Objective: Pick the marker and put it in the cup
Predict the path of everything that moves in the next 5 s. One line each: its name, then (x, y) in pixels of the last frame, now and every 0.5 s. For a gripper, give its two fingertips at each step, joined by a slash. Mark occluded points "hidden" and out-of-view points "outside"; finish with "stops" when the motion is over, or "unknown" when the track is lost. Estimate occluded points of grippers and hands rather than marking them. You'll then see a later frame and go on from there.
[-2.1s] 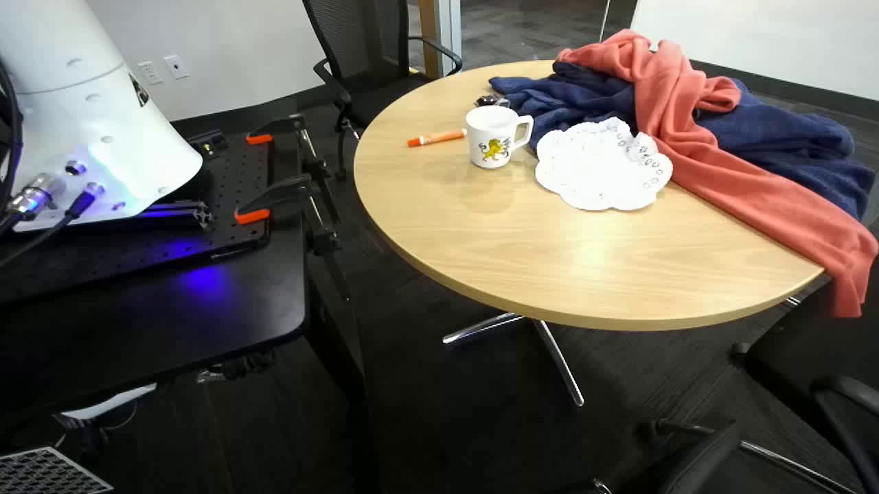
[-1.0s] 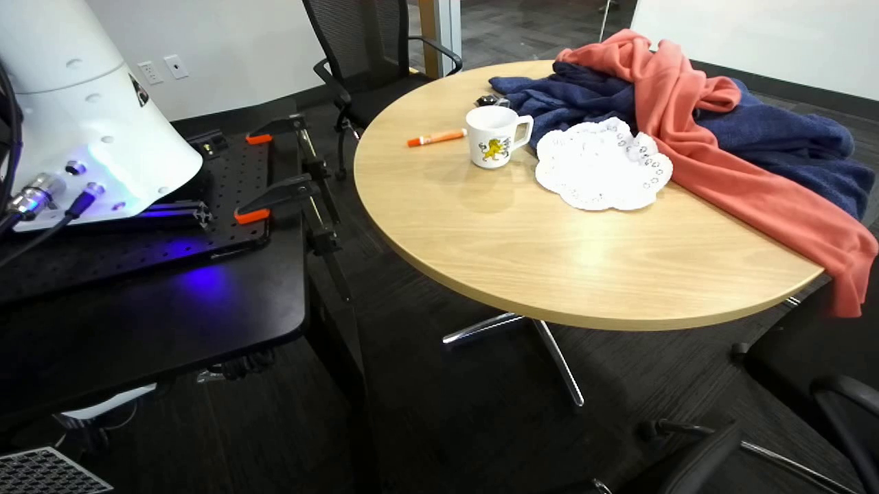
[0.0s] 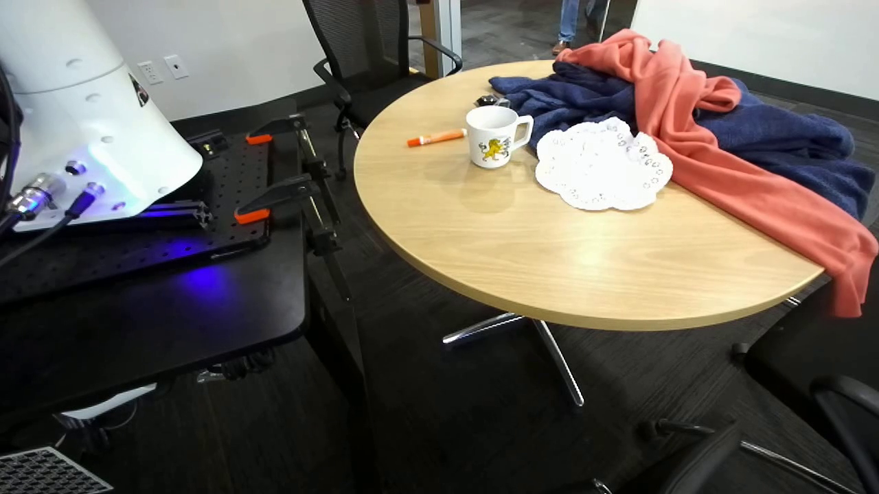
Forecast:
orange marker: (438, 137) (438, 137) (438, 137) (438, 137) (438, 137) (438, 137) (438, 137) (437, 135) (437, 112) (436, 57) (431, 14)
gripper: (424, 2)/outside (425, 15)/outside (425, 69)/(412, 50) (426, 104)/(414, 85) (435, 121)/(424, 104) (452, 126)/(441, 110) (460, 135)/(450, 120) (459, 138)/(456, 132) (459, 119)/(457, 116) (461, 52)/(459, 50) (457, 11)/(454, 9)

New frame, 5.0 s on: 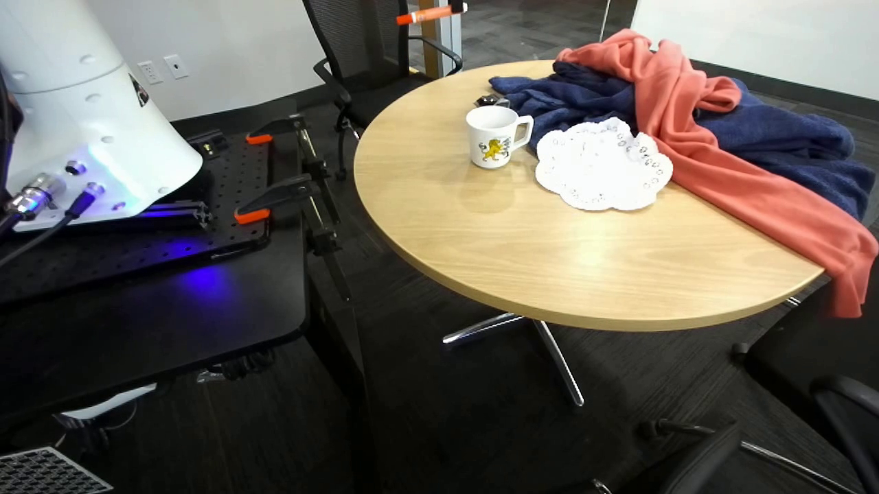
orange marker: (431, 14) (458, 20) (487, 24) (516, 23) (529, 32) (526, 46) (517, 69) (513, 92) (503, 110) (504, 125) (503, 123)
gripper: (457, 11)/(454, 9) (471, 13)/(468, 11) (513, 8)/(512, 7) (537, 0)/outside (544, 8)/(548, 7) (536, 20)/(542, 19) (529, 47)/(535, 47) (524, 71)/(530, 71) (514, 90)/(519, 90) (504, 90)/(523, 90) (511, 42)/(541, 40)

